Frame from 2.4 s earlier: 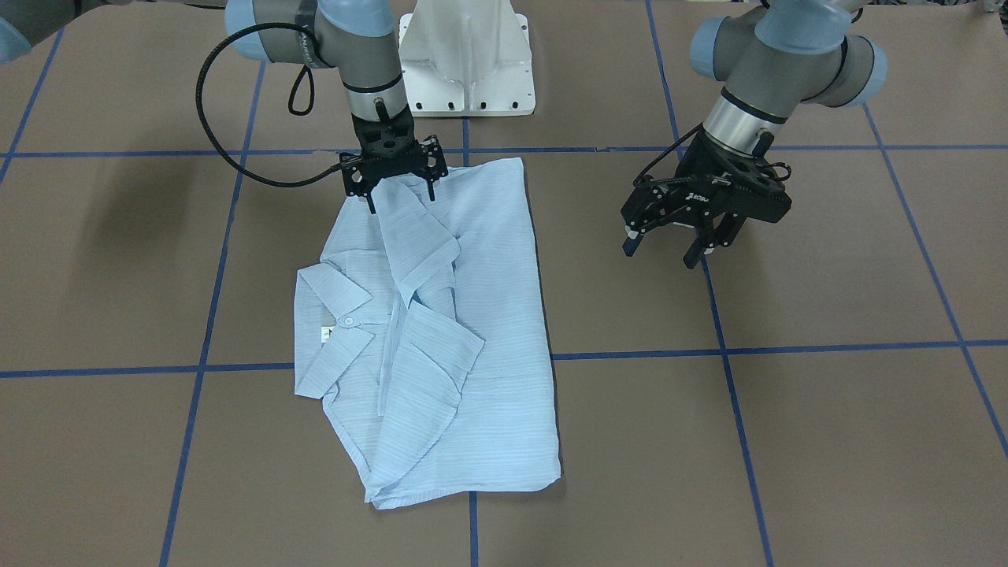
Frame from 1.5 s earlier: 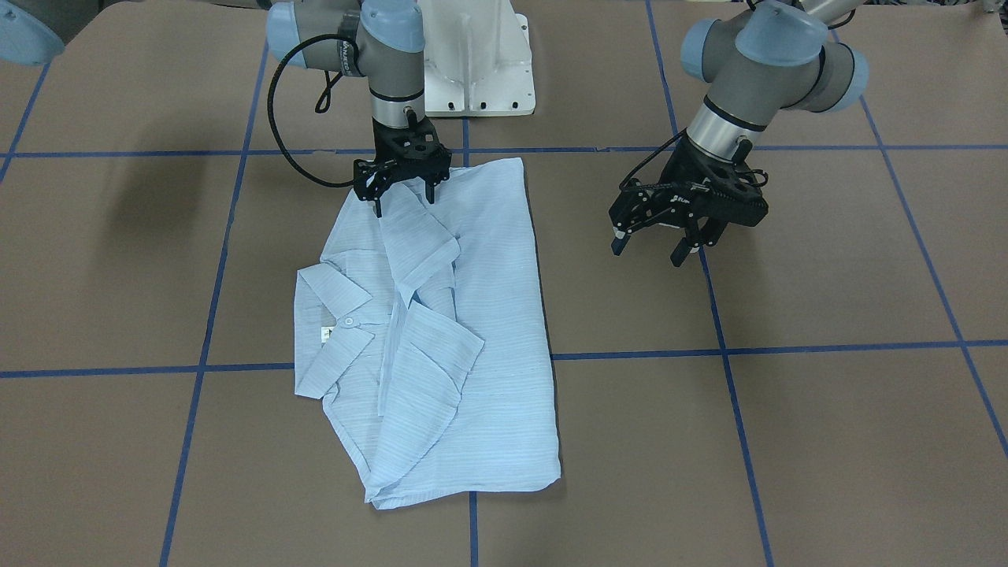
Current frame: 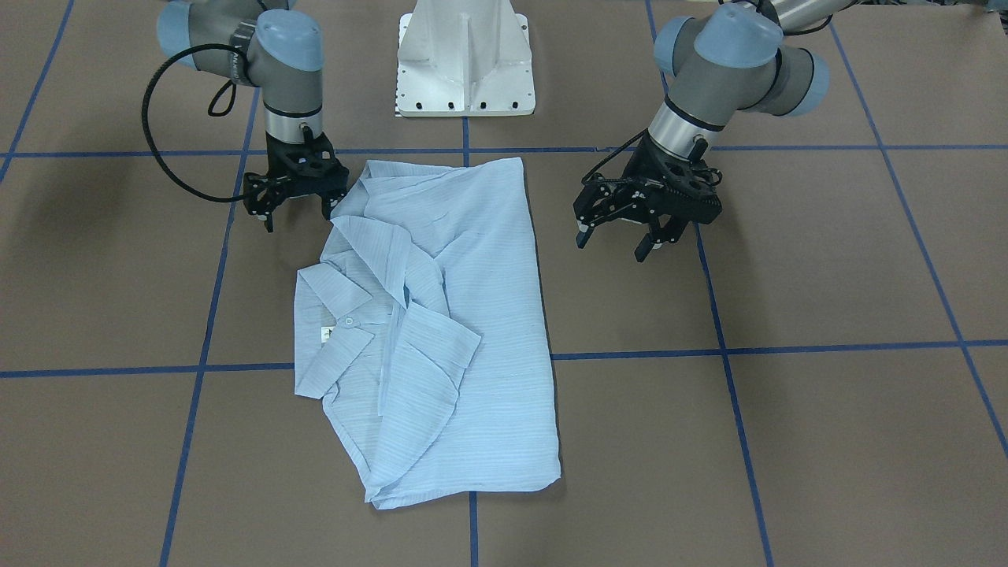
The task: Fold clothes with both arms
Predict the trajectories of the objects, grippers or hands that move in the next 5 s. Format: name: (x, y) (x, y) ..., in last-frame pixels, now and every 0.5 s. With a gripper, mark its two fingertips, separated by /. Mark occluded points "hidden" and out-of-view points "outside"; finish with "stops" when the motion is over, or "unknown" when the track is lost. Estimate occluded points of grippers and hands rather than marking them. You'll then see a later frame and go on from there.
robot's left gripper: (634, 259)/(580, 246) (633, 260)/(578, 247) (633, 263)/(579, 251) (635, 266)/(581, 254) (635, 267)/(581, 255) (635, 267)/(582, 255) (634, 267)/(581, 255) (631, 268)/(577, 256) (621, 268)/(567, 255) stops
robot's right gripper: (324, 219)/(272, 231) (350, 217)/(296, 232) (426, 245)/(374, 262) (449, 270)/(400, 286) (448, 280)/(400, 296) (437, 276)/(390, 292) (432, 276)/(387, 291) (401, 291)/(358, 305) (327, 302)/(279, 317) (255, 301)/(200, 320) (344, 311)/(285, 335)

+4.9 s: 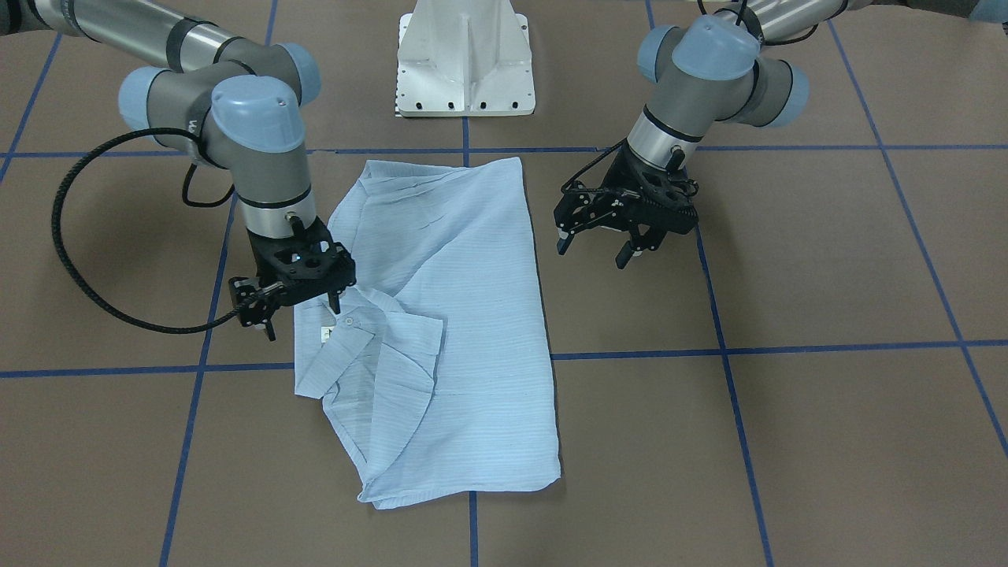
light blue shirt: (436, 335) (436, 335) (436, 335) (430, 338) (398, 349) (381, 355) stops
robot's left gripper: (615, 266)/(561, 253) (621, 267)/(567, 254) (623, 267)/(569, 254) (622, 266)/(568, 253) (616, 265)/(562, 251) (610, 264)/(555, 249) (605, 262)/(551, 247) (579, 228)/(527, 213) (576, 213)/(524, 196) (573, 206)/(519, 185) (572, 201)/(518, 179)
robot's right gripper: (330, 313)/(272, 337) (409, 300)/(356, 325) (424, 308)/(374, 331) (410, 319)/(360, 341) (338, 349)/(283, 371) (230, 374)/(164, 404) (218, 365)/(150, 397) (225, 322)/(162, 349) (237, 275)/(184, 272) (297, 227)/(254, 210) (329, 192)/(286, 178)

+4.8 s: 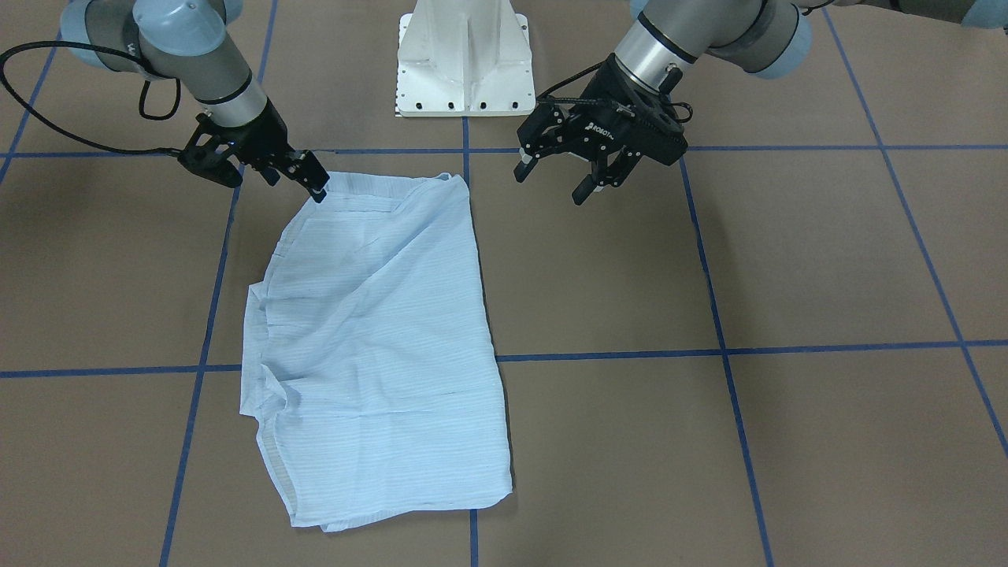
light blue shirt: (378, 356) (378, 356) (378, 356) (378, 356) (378, 356) (378, 355) (376, 351) (373, 347) (370, 342) stops
robot's left gripper: (572, 202)/(519, 180) (572, 201)/(519, 179) (572, 199)/(518, 177) (572, 199)/(519, 177) (572, 200)/(519, 178) (572, 200)/(518, 178) (572, 201)/(518, 179) (571, 202)/(518, 180) (570, 202)/(517, 181) (566, 198)/(513, 177) (531, 169)/(484, 159)
robot's right gripper: (320, 201)/(277, 185) (333, 191)/(300, 180) (344, 202)/(319, 193) (335, 206)/(311, 197) (329, 206)/(316, 201) (320, 195)/(320, 195) (305, 186)/(305, 186) (286, 167)/(286, 167) (292, 153)/(292, 153) (320, 162)/(290, 151) (344, 168)/(298, 155)

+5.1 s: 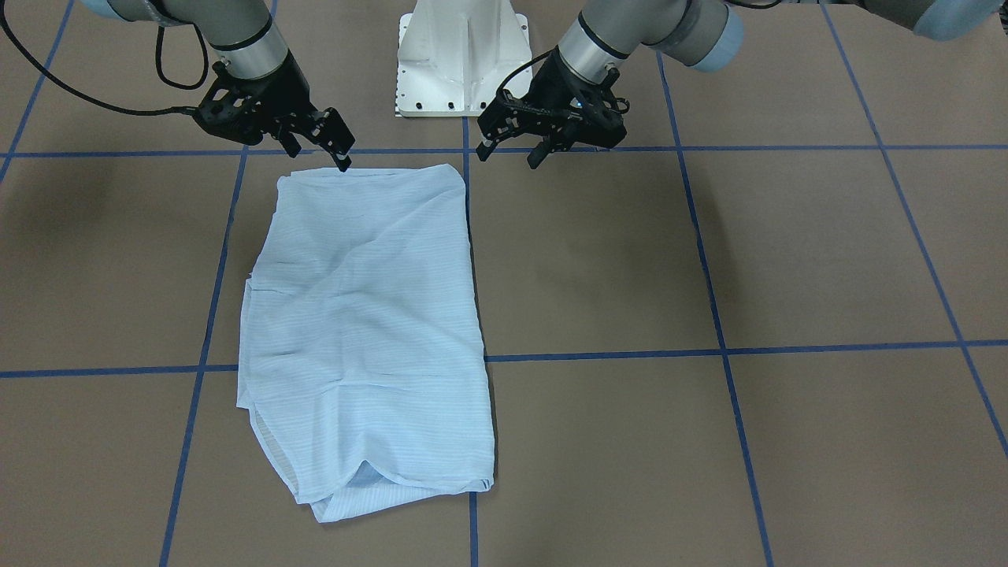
robot's left gripper: (527, 166)/(481, 158) (506, 164)/(464, 171) (478, 178)/(437, 191) (464, 159)/(426, 171) (459, 166)/(423, 176) (463, 175)/(427, 185) (460, 176)/(428, 185) (456, 178)/(428, 186) (442, 181)/(437, 182) (445, 174)/(444, 174) (446, 167)/(446, 167)
robot's right gripper: (346, 169)/(299, 156) (356, 167)/(307, 159) (359, 167)/(310, 159) (358, 168)/(309, 160) (355, 170)/(306, 162) (353, 172)/(304, 163) (352, 172)/(304, 163) (352, 172)/(303, 164) (351, 173)/(303, 164) (350, 178)/(302, 167) (366, 172)/(321, 157)

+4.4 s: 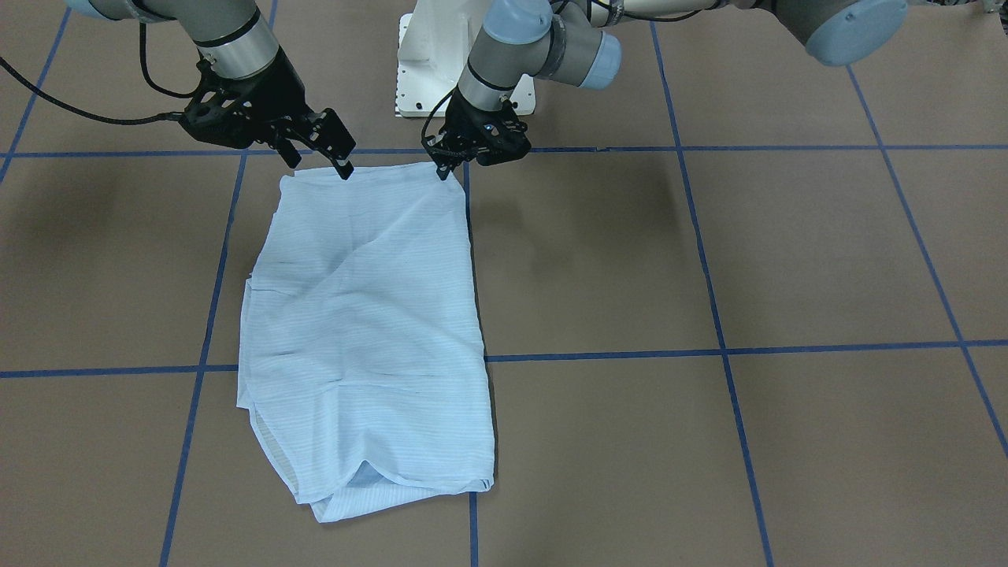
light blue shirt: (367, 337) (368, 336) (368, 335) (369, 334) (369, 334) (368, 333) (368, 331) (367, 329) (377, 312) (387, 295) (396, 245)
robot's left gripper: (441, 177)/(441, 177) (448, 169)/(447, 169) (441, 160)/(441, 160) (441, 161)/(440, 161) (441, 162)/(441, 162) (442, 163)/(441, 163) (444, 167)/(443, 167) (445, 169)/(444, 169) (446, 165)/(445, 165) (466, 117)/(465, 117) (470, 87)/(470, 87)
robot's right gripper: (348, 176)/(300, 166) (363, 173)/(318, 159) (356, 173)/(315, 155) (336, 181)/(298, 158) (334, 189)/(298, 166) (334, 191)/(298, 168) (334, 187)/(307, 170) (325, 180)/(321, 177) (332, 168)/(331, 168) (338, 145)/(337, 145) (355, 80)/(355, 80)

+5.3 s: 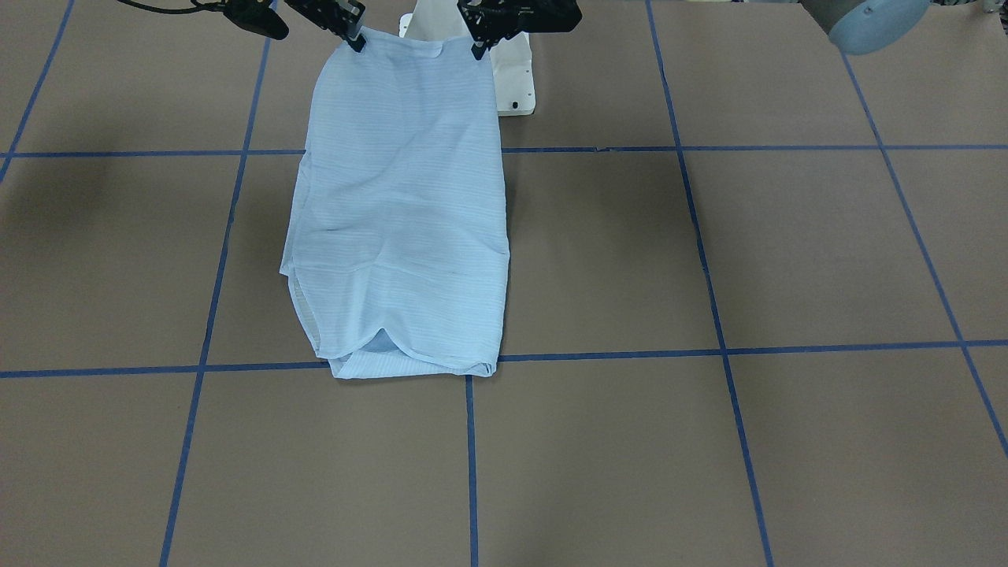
light blue shirt: (402, 209) (406, 213) (411, 219) (411, 250) (410, 255) (410, 260) (409, 264) stops
robot's left gripper: (477, 57)/(477, 57) (490, 29)/(490, 29) (492, 117)/(491, 117) (493, 230)/(493, 230) (497, 287)/(497, 287) (494, 298)/(493, 299) (498, 301)/(496, 302) (543, 309)/(504, 321) (658, 301)/(608, 309) (848, 288)/(780, 284) outside/(966, 232)
robot's right gripper: (361, 49)/(360, 49) (355, 37)/(354, 37) (343, 116)/(343, 116) (338, 214)/(337, 214) (327, 273)/(327, 273) (349, 290)/(348, 290) (349, 303)/(338, 298) (362, 323)/(313, 303) (330, 325)/(268, 314) (91, 359)/(4, 367) outside

